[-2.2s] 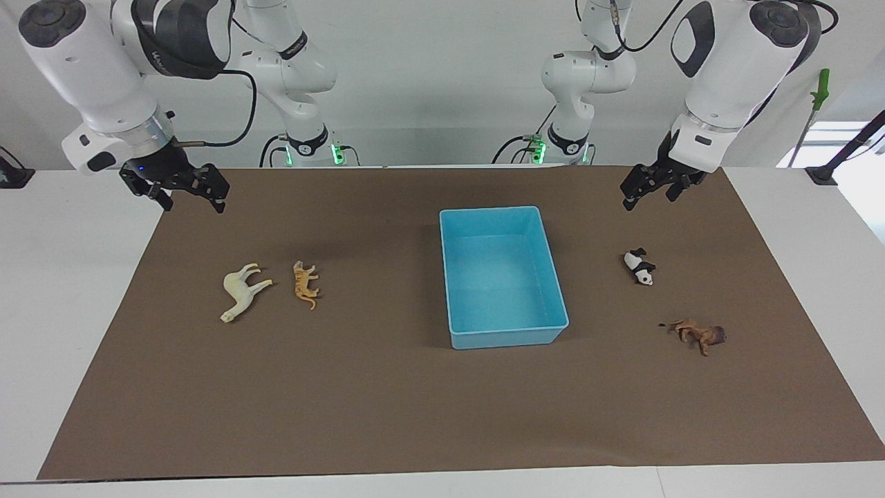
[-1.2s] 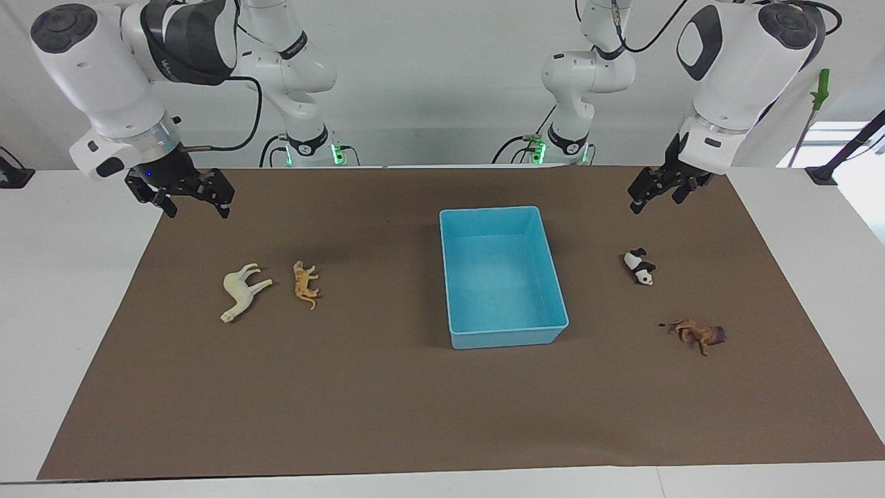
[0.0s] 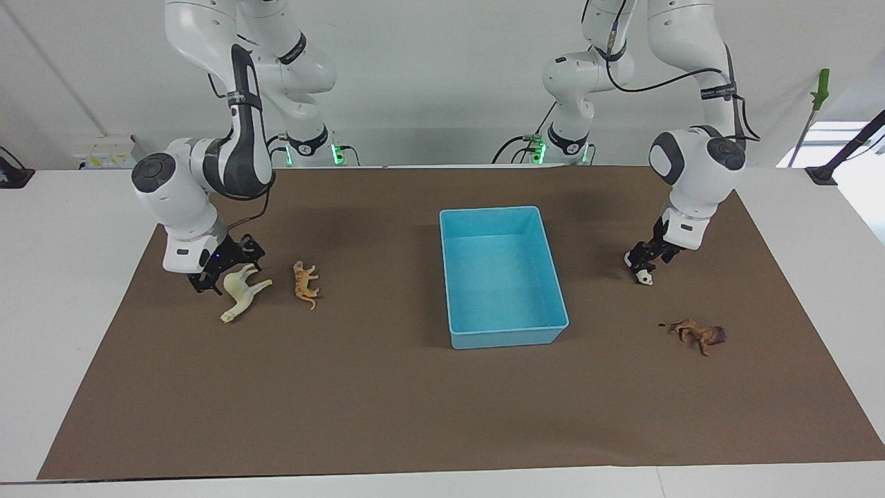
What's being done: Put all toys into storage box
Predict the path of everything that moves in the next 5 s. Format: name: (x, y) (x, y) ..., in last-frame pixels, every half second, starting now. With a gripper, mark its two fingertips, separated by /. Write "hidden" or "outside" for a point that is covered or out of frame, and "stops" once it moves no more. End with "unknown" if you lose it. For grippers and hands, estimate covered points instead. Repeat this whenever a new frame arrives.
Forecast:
cream toy llama: (242, 290) (242, 290) (242, 290) (235, 290) (244, 291) (313, 287) (401, 272) (483, 276) (518, 304) stops
toy panda: (639, 267) (639, 267) (643, 267) (636, 270) (580, 266) (518, 267) (507, 275) stops
robot's left gripper: (636, 272)/(665, 262) (626, 269)/(654, 259) (629, 267)/(645, 262) (633, 269)/(650, 263) (545, 261)/(561, 252) (507, 261)/(531, 247) (622, 280)/(635, 255) (714, 318)/(714, 293) (731, 341)/(723, 313) (736, 346)/(719, 317) (731, 352)/(709, 323)
robot's right gripper: (220, 293)/(256, 271) (222, 295)/(258, 274) (225, 295)/(259, 277) (224, 294)/(241, 286) (235, 287)/(254, 280) (303, 286)/(323, 283) (400, 265)/(419, 265) (484, 265)/(503, 263) (463, 258)/(505, 255) (321, 283)/(368, 277) (257, 304)/(301, 295)

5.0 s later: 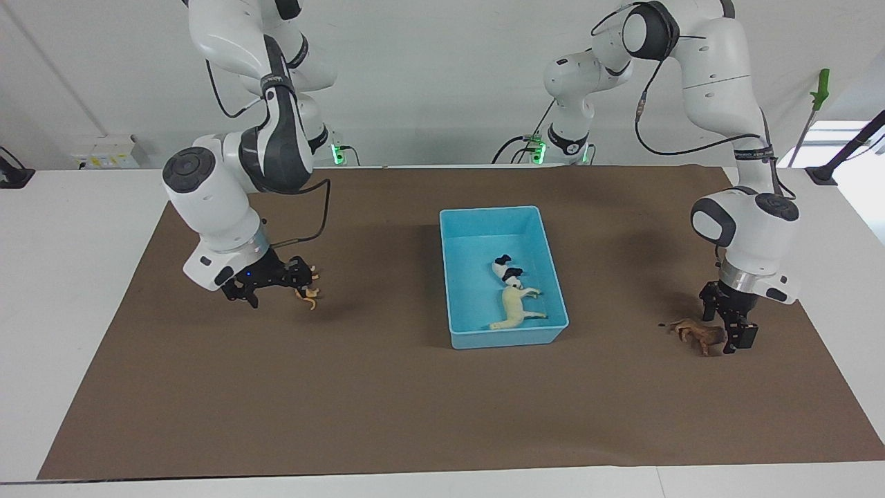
orange toy tiger: (304, 284) (304, 284) (304, 284) (304, 284) (300, 285) (298, 284) (405, 265) (486, 260) (487, 277) stops
brown toy lion: (700, 335) (699, 328) (698, 323) (642, 300) (523, 276) (468, 278) stops
robot's left gripper: (731, 352)/(709, 323) (722, 350)/(708, 331) (719, 350)/(711, 338) (674, 324)/(670, 311) (515, 291)/(521, 279) (537, 265)/(554, 240) (631, 206)/(659, 186) (649, 182)/(690, 172) (658, 181)/(698, 173) (661, 184)/(702, 177) (659, 186)/(701, 180)
robot's right gripper: (257, 304)/(301, 295) (268, 291)/(307, 282) (277, 290)/(314, 281) (281, 289)/(316, 281) (293, 289)/(306, 286) (285, 286)/(300, 283) (419, 262)/(434, 259) (465, 250)/(494, 244) (356, 261)/(402, 255) (217, 246)/(266, 244) (192, 223)/(239, 224)

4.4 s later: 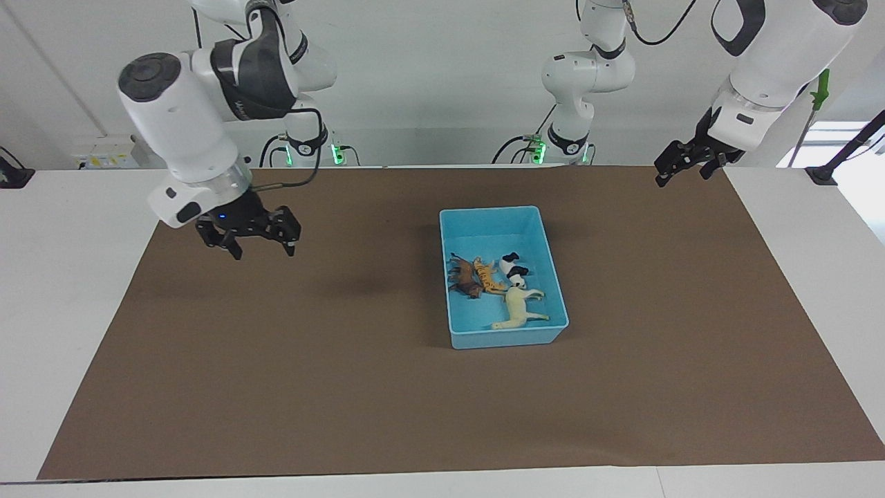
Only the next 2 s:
robot's right gripper: (239, 255)/(288, 252) (192, 224)/(240, 224) (177, 229)/(226, 230) (182, 220)/(231, 220) (185, 219)/(234, 219)

